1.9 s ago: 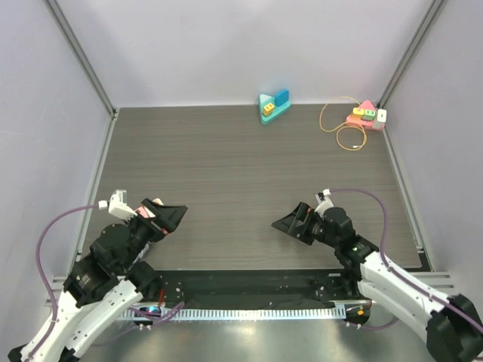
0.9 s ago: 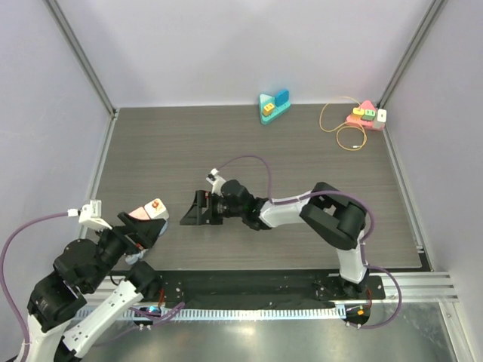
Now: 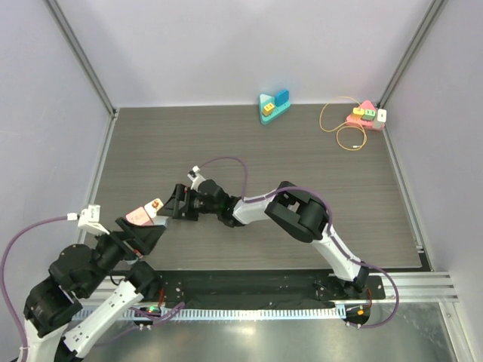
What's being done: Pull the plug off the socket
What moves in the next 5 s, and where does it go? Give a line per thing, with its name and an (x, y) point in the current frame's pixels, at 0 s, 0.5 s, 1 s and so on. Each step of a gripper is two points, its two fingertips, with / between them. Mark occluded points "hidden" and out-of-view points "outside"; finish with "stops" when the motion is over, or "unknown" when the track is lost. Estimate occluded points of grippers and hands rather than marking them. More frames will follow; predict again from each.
pink cube plug: (140, 218) (140, 218) (138, 219) (161, 218) (198, 220) (224, 220) (231, 216) (238, 214) (239, 214) stops
white cube plug: (156, 210) (156, 210) (155, 210) (176, 213) (213, 215) (240, 213) (247, 209) (252, 205) stops
round light blue socket with cord: (154, 225) (154, 225) (153, 225) (173, 225) (209, 226) (237, 225) (241, 221) (245, 218) stops
robot's left gripper: (147, 229)/(164, 225) (139, 227)/(158, 223) (141, 226)/(160, 222) (149, 223)/(169, 218) (181, 217)/(205, 214) (202, 224)/(224, 221) (213, 227)/(235, 223) (208, 220)/(232, 220) (218, 217)/(241, 229) (226, 209)/(247, 224) (229, 211)/(249, 222)
robot's right gripper: (158, 215)/(173, 218) (154, 212)/(166, 215) (154, 212)/(164, 215) (167, 214)/(176, 218) (215, 215)/(224, 221) (249, 211)/(259, 216) (252, 206)/(260, 211) (253, 202)/(267, 208) (266, 215)/(282, 220) (271, 225)/(286, 231) (270, 229)/(284, 235)

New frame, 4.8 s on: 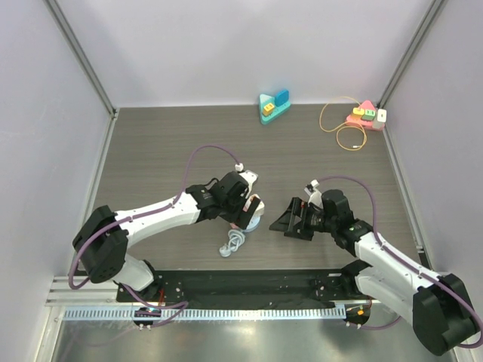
pink cube plug: (241, 217) (241, 218) (241, 219) (240, 220) (239, 221) (239, 225) (239, 229) stops
white cube plug: (254, 206) (254, 207) (254, 207) (254, 207) (253, 208) (252, 210) (250, 212) (248, 214) stops
round light blue socket with cord: (247, 219) (248, 219) (248, 219) (248, 220) (248, 221) (248, 224) (248, 228) stops
robot's left gripper: (228, 210)/(249, 223) (228, 214)/(250, 224) (227, 217)/(247, 226) (229, 214)/(251, 226) (232, 218)/(250, 227) (230, 224)/(249, 230) (230, 228)/(249, 233) (234, 230)/(251, 233) (234, 230)/(250, 233) stops
robot's right gripper: (270, 227)/(284, 233) (270, 230)/(283, 237) (267, 227)/(280, 235) (267, 229)/(279, 236) (266, 229)/(278, 237) (261, 234)/(271, 241) (256, 228)/(264, 235) (253, 230)/(260, 235) stops

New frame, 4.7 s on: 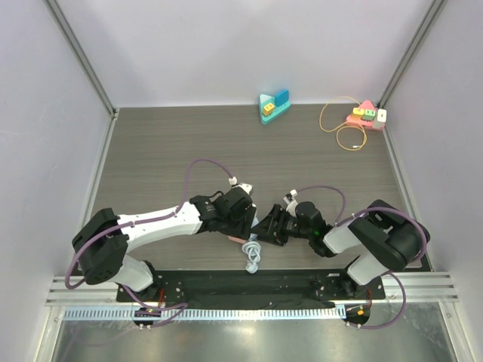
pink cube plug: (239, 232) (239, 232) (241, 233) (241, 234) (241, 233) (242, 230) (242, 227) (242, 223) (230, 213) (196, 212) (186, 217)
robot's left gripper: (233, 230)/(249, 235) (231, 231)/(247, 236) (233, 234)/(248, 238) (234, 234)/(249, 238) (233, 234)/(249, 238) (234, 232)/(249, 235) (234, 231)/(249, 234) (243, 224)/(258, 227) (222, 214)/(238, 217) (186, 214)/(202, 212) (179, 221)/(195, 217)
robot's right gripper: (250, 231)/(258, 237) (251, 231)/(260, 237) (253, 231)/(258, 234) (253, 230)/(257, 233) (255, 229)/(258, 232) (256, 226)/(260, 228) (256, 225)/(261, 227) (261, 221)/(266, 223) (260, 221)/(265, 223) stops

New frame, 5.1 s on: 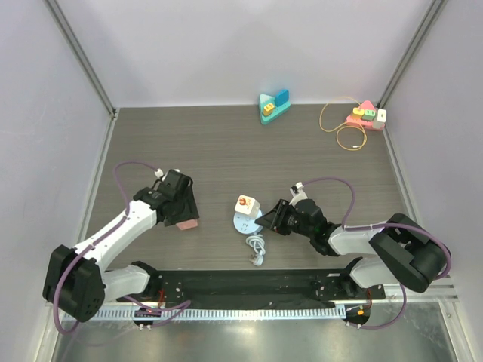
pink cube plug: (186, 218) (185, 217) (183, 224) (184, 235) stops
white cube plug: (247, 206) (246, 206) (244, 208) (243, 208) (242, 209) (242, 209) (242, 209) (241, 209) (241, 210) (240, 213) (239, 215)
round light blue socket with cord: (248, 221) (246, 222) (244, 222) (244, 223) (243, 223) (242, 224) (242, 225) (242, 225) (242, 226) (241, 228) (241, 230)
robot's left gripper: (179, 221)/(195, 217) (179, 219)/(195, 214) (172, 220)/(197, 210) (177, 212)/(201, 203) (212, 205)/(237, 206) (225, 203)/(249, 206) (234, 209)/(257, 212) (239, 212)/(254, 214) (238, 213)/(253, 214) (238, 216)/(253, 219) (236, 219)/(251, 222)
robot's right gripper: (257, 222)/(262, 224) (256, 222)/(261, 224) (254, 223)/(259, 225) (254, 223)/(258, 225) (252, 224)/(257, 225) (252, 224)/(257, 226) (251, 225)/(256, 227) (252, 226)/(256, 228) (252, 226)/(256, 228) (252, 228)/(256, 230) (251, 231)/(255, 233)

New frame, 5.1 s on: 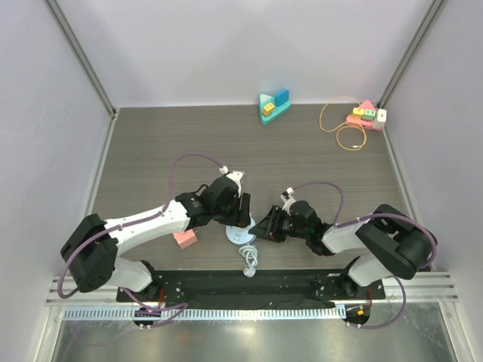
white cube plug: (239, 216) (238, 204) hidden (173, 208) (175, 213) (176, 218) stops
round light blue socket with cord: (241, 231) (243, 227) (244, 226) (244, 226) (244, 226) (241, 225) (230, 216) (206, 194) (182, 172) (151, 175) (152, 176)
robot's left gripper: (236, 219)/(250, 222) (232, 208)/(248, 211) (172, 206)/(189, 202) (165, 214)/(179, 206) (168, 216)/(182, 207) (161, 220)/(183, 204) (161, 213)/(183, 197) (170, 209)/(192, 197) (172, 210)/(193, 198) (171, 208)/(190, 195) (175, 219)/(194, 206)
robot's right gripper: (251, 231)/(256, 234) (255, 228)/(260, 231) (255, 228)/(260, 231) (255, 228)/(260, 231) (255, 229)/(260, 231) (252, 227)/(257, 230) (245, 219)/(251, 222) (224, 183)/(229, 185) (194, 166)/(199, 169) (159, 175)/(166, 176) (186, 168)/(206, 170)

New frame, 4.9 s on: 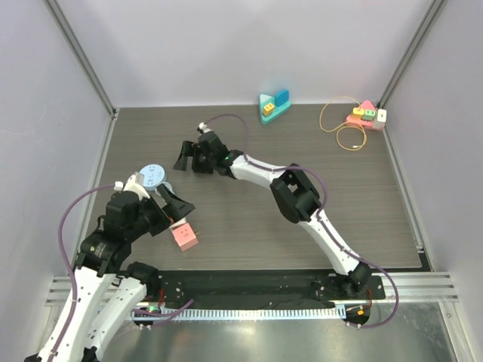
teal triangular socket with plugs: (273, 106) (273, 106) (273, 106) (273, 106) (273, 106) (273, 106) (273, 106) (273, 106) (269, 109) (267, 125) (264, 152)
robot's left gripper: (174, 218)/(193, 206) (175, 218)/(194, 204) (181, 189)/(198, 176) (190, 163)/(208, 153) (204, 174)/(224, 168) (203, 172)/(223, 166) (202, 169)/(223, 164) (202, 169)/(223, 163) (204, 168)/(225, 163) (210, 167)/(230, 162) (222, 174)/(241, 169)
robot's right gripper: (175, 168)/(193, 171) (221, 149)/(242, 153) (261, 124)/(282, 132) (260, 122)/(279, 129) (260, 114)/(279, 121) (260, 104)/(275, 111) (260, 111)/(273, 116) (263, 111)/(271, 113) (264, 115)/(271, 117) (267, 130)/(274, 132) (263, 168)/(271, 169)

